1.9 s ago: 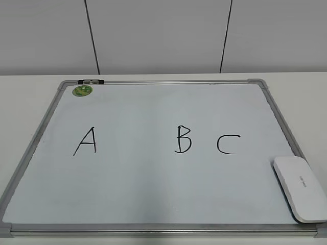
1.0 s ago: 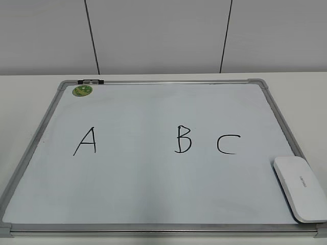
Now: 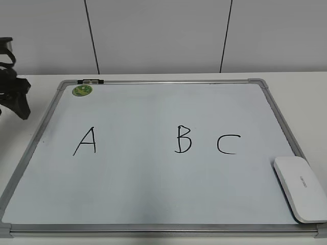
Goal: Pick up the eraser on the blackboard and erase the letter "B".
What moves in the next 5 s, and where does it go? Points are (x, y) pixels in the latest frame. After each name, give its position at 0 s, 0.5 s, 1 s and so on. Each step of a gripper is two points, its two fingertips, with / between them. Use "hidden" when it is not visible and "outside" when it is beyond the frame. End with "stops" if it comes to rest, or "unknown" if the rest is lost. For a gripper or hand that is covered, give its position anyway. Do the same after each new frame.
left gripper: (26, 119)/(0, 114) (38, 130)/(18, 131) (41, 136)/(26, 137) (42, 137)/(29, 138) (41, 136)/(32, 137) (40, 136)/(34, 137) stops
right gripper: outside outside outside outside outside outside outside outside (291, 184)/(326, 182) (283, 189)/(325, 186) (282, 193)/(325, 188)

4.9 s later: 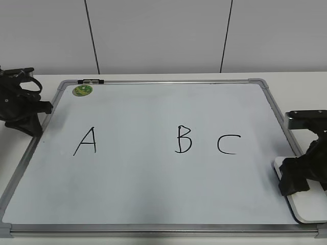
white board eraser: (301, 189) (299, 180) (249, 131) (207, 117) (195, 123) (191, 128) (186, 131) (178, 135) (167, 140) (186, 127) (178, 129)
right gripper: (282, 194)/(325, 190) (282, 184)/(323, 177) (232, 135)/(267, 125) (192, 122)/(222, 110) (183, 127)/(209, 116) (178, 132)/(204, 120) (174, 136)/(199, 123) (167, 141)/(191, 126) (156, 147)/(179, 130) (174, 133)/(199, 119) (167, 135)/(192, 121)

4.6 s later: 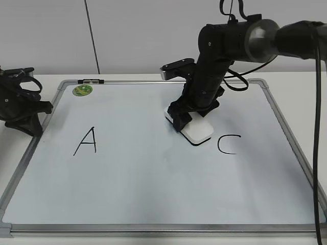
white board eraser: (189, 126) (177, 130) (161, 128) (153, 124) (167, 126) (179, 121) (182, 119) (158, 128) (168, 124) (220, 95) (266, 97)
right gripper: (177, 131)/(202, 117) (166, 136)/(191, 122) (150, 134)/(174, 119) (143, 131)/(166, 115) (157, 133)/(179, 116) (169, 127)/(192, 112) (170, 125)/(194, 111) (148, 134)/(172, 120) (158, 131)/(181, 115) (208, 100)/(233, 86) (251, 102)/(282, 92)

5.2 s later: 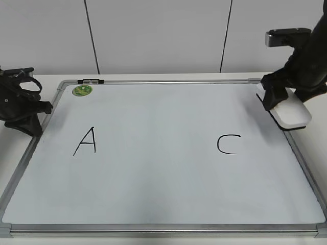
white board eraser: (284, 106) (281, 113) (279, 120) (276, 127) stops
left gripper: (40, 136)/(35, 136) (40, 136)/(35, 136) (40, 136)/(35, 136) (40, 136)/(35, 136) (41, 135)/(29, 136) (33, 115)/(14, 117) outside outside outside outside outside
right gripper: (267, 110)/(301, 102) (265, 116)/(299, 110) (263, 122)/(297, 119) (261, 128)/(295, 127) (262, 104)/(294, 104) (273, 81)/(306, 80) (297, 61)/(322, 60) outside outside outside outside

